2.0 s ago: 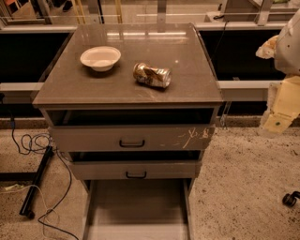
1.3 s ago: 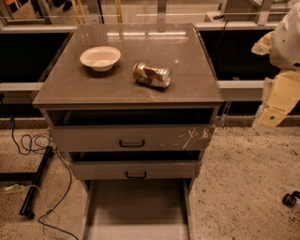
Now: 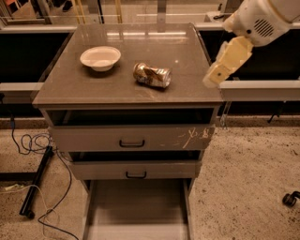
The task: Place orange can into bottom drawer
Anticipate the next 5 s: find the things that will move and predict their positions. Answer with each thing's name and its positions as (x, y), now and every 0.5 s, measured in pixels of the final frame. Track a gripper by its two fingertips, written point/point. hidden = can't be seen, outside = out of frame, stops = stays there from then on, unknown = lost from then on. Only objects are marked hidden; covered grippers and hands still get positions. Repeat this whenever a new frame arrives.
robot gripper: (207, 85)/(224, 26) (176, 93)/(201, 44) (155, 100)/(184, 57) (150, 99)/(177, 58) (147, 97)/(173, 59) (143, 96)/(168, 60) (137, 95)/(160, 62) (136, 92)/(156, 62) (138, 85)/(148, 66) (139, 84)/(147, 68) (139, 84)/(146, 68)

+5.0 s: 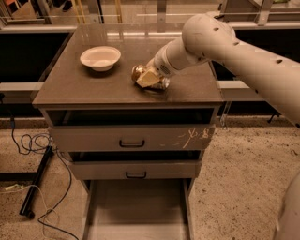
orange can: (150, 78) (152, 76) (158, 69) (170, 75) (187, 93) (179, 95) (169, 110) (164, 141) (161, 162) (158, 161) (153, 167)
robot gripper: (139, 84)/(146, 68) (141, 81)/(148, 66) (146, 74)/(154, 58) (157, 78)/(167, 62) (172, 96)/(185, 78) (164, 97)/(178, 81) (155, 111)/(168, 96) (149, 141)/(163, 127) (148, 161)/(161, 147) (145, 160)/(158, 146) (140, 166)/(153, 153)

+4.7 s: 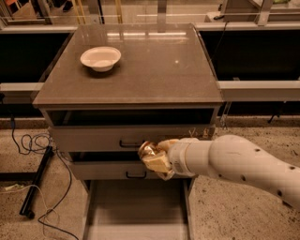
orange can: (157, 160) (151, 170) (144, 180) (142, 198) (140, 216) (142, 209) (143, 210) (143, 204) (144, 202) (145, 200) (146, 199)
robot gripper: (144, 160)/(157, 146) (138, 170)/(150, 156) (132, 180)/(144, 166) (130, 198)/(143, 183) (128, 217)/(142, 199) (130, 210)/(144, 194) (132, 213)/(145, 196) (133, 207)/(145, 189) (134, 205)/(146, 188) (135, 202)/(147, 186) (137, 202)/(147, 187)

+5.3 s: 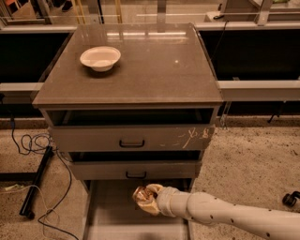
orange can: (147, 200) (145, 202) (144, 203) (144, 204) (145, 204) (146, 206) (147, 209) (147, 211) stops
robot gripper: (137, 203)/(147, 188) (137, 205)/(146, 191) (136, 206)/(145, 192) (137, 206)/(145, 193) (138, 207)/(145, 194) (139, 208)/(146, 196) (140, 212)/(147, 200) (140, 215)/(147, 202) (139, 216)/(147, 203) (139, 216)/(147, 203) (139, 221)/(152, 198)

